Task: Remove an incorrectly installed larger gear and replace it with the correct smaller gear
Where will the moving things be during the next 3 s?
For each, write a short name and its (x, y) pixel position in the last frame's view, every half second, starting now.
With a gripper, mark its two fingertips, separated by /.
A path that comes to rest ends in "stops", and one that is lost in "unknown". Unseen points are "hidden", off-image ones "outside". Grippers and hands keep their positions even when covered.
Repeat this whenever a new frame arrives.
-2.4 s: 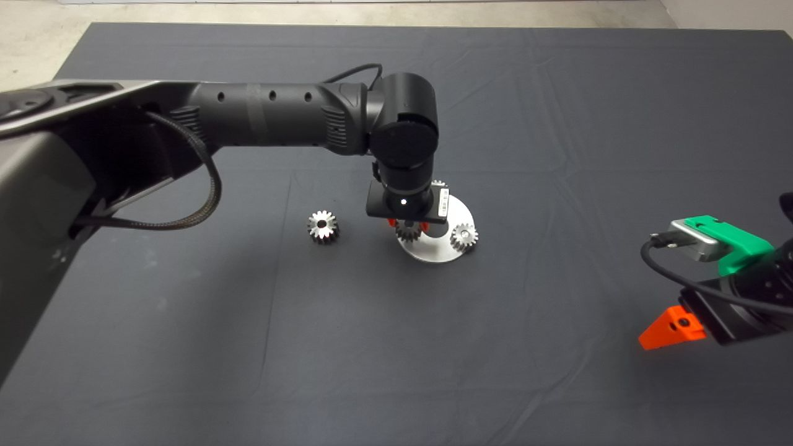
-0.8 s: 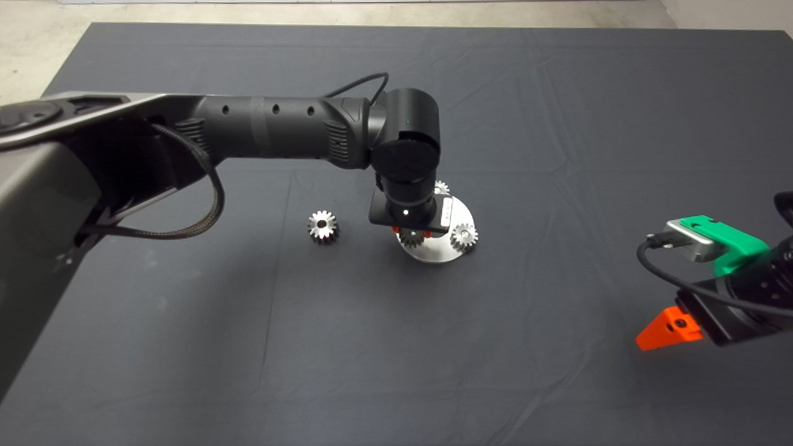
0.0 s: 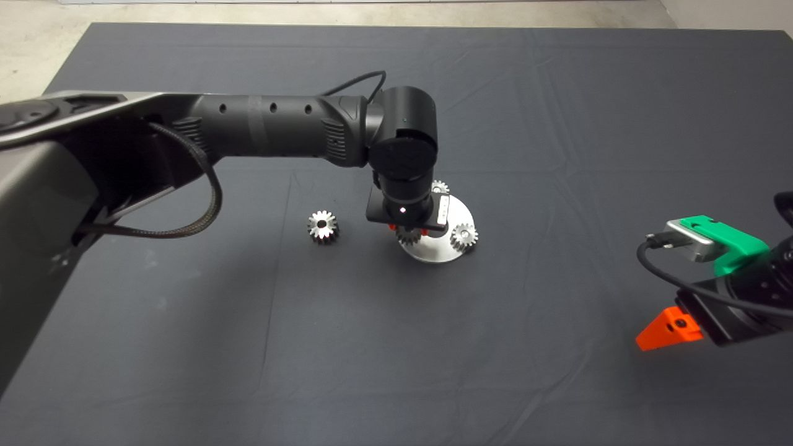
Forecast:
left gripper: (395, 230)/(423, 235) (393, 226)/(421, 231) (394, 227)/(421, 232) (393, 227)/(422, 232) (390, 228)/(424, 234) (342, 235)/(380, 242) (275, 302)/(297, 318)
right gripper: (636, 341)/(642, 351) (636, 341)/(642, 351) (636, 341)/(642, 351) (636, 341)/(642, 351) (636, 341)/(642, 351) (636, 342)/(643, 352) (623, 351)/(630, 362)

